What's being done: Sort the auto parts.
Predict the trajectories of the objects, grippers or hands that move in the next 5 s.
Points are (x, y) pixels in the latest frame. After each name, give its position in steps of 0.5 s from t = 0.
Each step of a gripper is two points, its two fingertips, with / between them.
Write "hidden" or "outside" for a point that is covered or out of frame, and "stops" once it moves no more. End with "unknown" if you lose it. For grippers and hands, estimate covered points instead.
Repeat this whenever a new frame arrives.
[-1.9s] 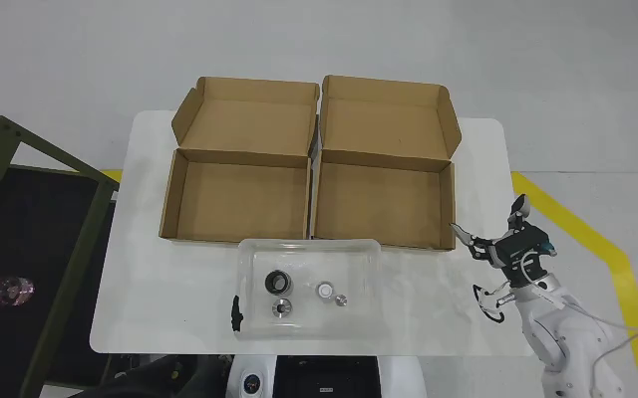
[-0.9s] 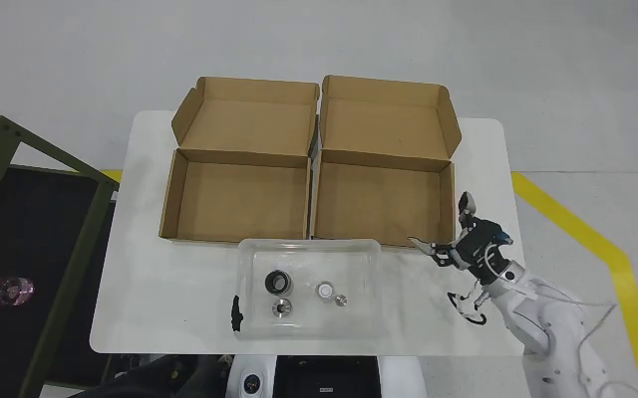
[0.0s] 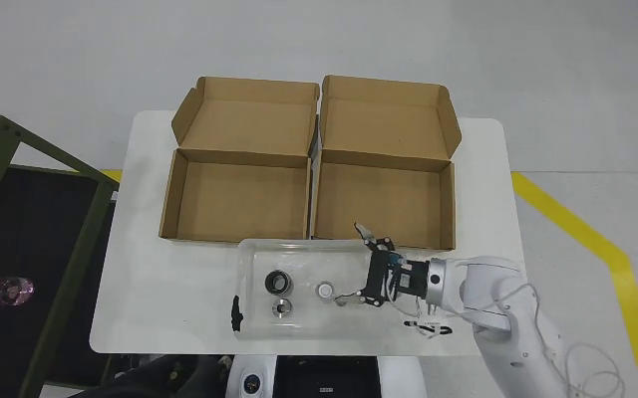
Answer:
small white bottle: (325, 291) (325, 291) (324, 290) (323, 290) (313, 284) (317, 245) (340, 205) (350, 180) (344, 173) (339, 180) (338, 183)
robot's right gripper: (337, 304)/(351, 229) (322, 324)/(328, 248) (319, 327)/(323, 256) (313, 300)/(314, 279) (301, 294)/(302, 273) (305, 257)/(309, 233) (329, 212)/(337, 190) (338, 183)/(348, 166) (333, 175)/(342, 161) (327, 182)/(336, 168) (321, 199)/(352, 146)

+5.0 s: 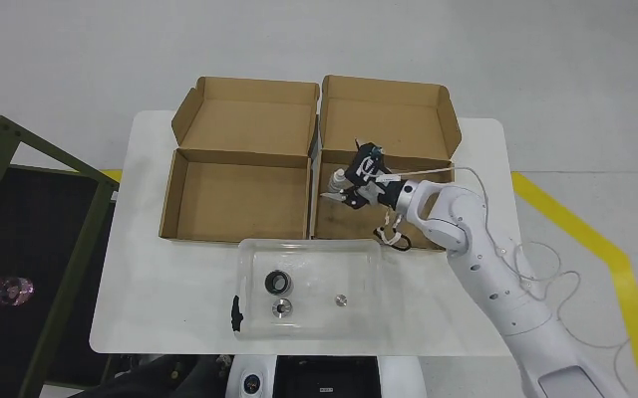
small metal fitting: (341, 299) (341, 299) (341, 299) hidden (341, 299) (341, 299) (340, 299) (336, 298) (319, 283) (320, 251) (352, 210)
robot's right gripper: (321, 199)/(352, 146) (318, 235)/(343, 165) (322, 291)/(330, 214) (336, 323)/(333, 249) (341, 323)/(336, 254) (343, 328)/(335, 263) (342, 313)/(336, 280) (334, 307)/(333, 299) (314, 292)/(312, 283) (316, 256)/(317, 246) (348, 215)/(350, 207)

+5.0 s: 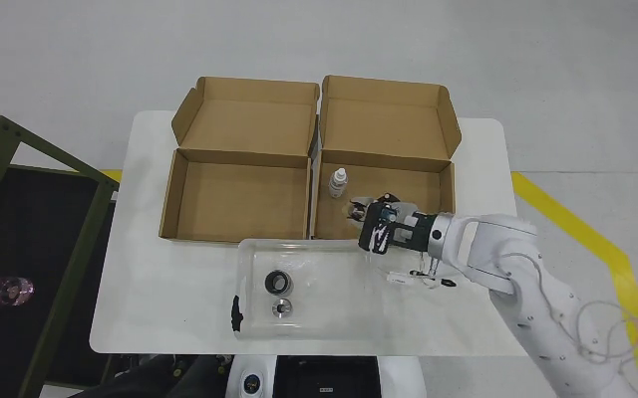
small metal fitting: (352, 210) (363, 202) hidden hidden (363, 194) stops
robot's right gripper: (348, 215)/(350, 207) (354, 206)/(356, 198) (355, 202)/(357, 195) (355, 203)/(362, 185) (343, 216)/(371, 163) (317, 261)/(340, 190) (284, 299)/(299, 222) (267, 312)/(274, 236) (264, 318)/(267, 252) (271, 307)/(274, 256) (275, 291)/(279, 253)

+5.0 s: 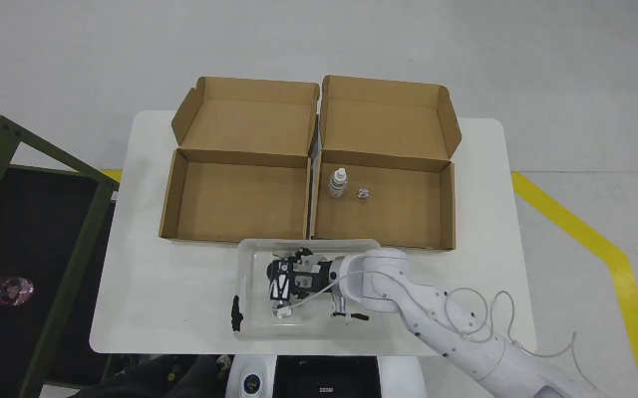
black cylindrical sleeve: (279, 272) (272, 267) (266, 263) (259, 259) (267, 228) (274, 198) (280, 173) hidden hidden hidden hidden
robot's right gripper: (275, 291)/(279, 253) (268, 291)/(271, 259) (256, 286)/(258, 257) (252, 275)/(254, 243) (264, 233)/(270, 200) (267, 204)/(275, 175) (270, 186)/(279, 161) (269, 190)/(277, 167) (269, 192)/(276, 170) (264, 194)/(275, 162) (254, 200)/(264, 164)

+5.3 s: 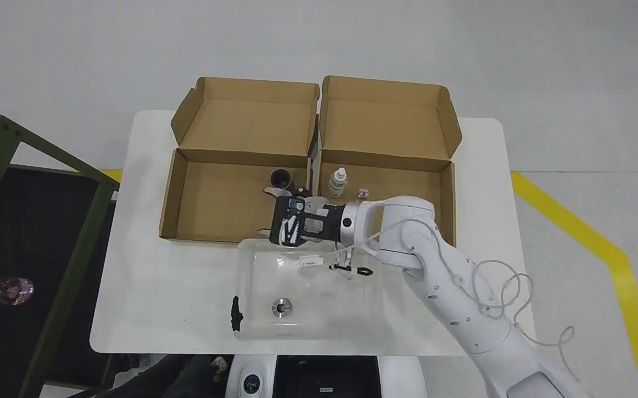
silver metal bushing: (282, 308) (282, 308) hidden (282, 308) (282, 308) (280, 306) (271, 298) (265, 280) (268, 257) (270, 233) hidden
robot's right gripper: (260, 234)/(268, 192) (261, 298)/(261, 254) (270, 320)/(266, 278) (276, 324)/(272, 284) (279, 323)/(275, 288) (275, 314)/(273, 294) (265, 307)/(262, 288) (257, 294)/(256, 272) (263, 266)/(265, 242) (259, 245)/(262, 222) (250, 224)/(253, 203)

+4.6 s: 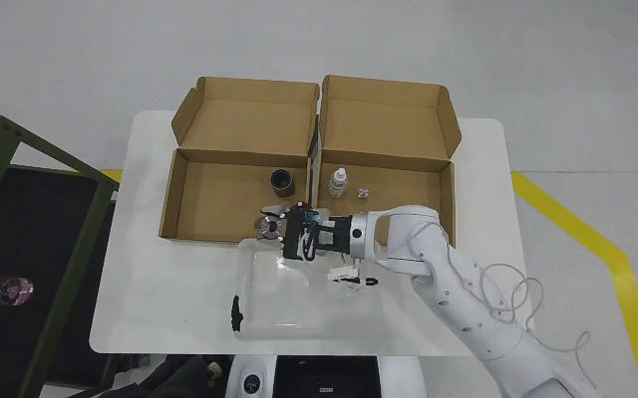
silver metal bushing: (268, 227) hidden hidden hidden hidden hidden hidden hidden (279, 215) stops
robot's right gripper: (259, 239)/(262, 217) (251, 222)/(253, 201) (264, 216)/(266, 197) (270, 213)/(272, 196) (268, 221)/(270, 204) (271, 228)/(274, 204) (256, 225)/(258, 198) (252, 220)/(257, 188) (304, 223)/(315, 189) (370, 212)/(394, 182) (432, 220)/(468, 194)

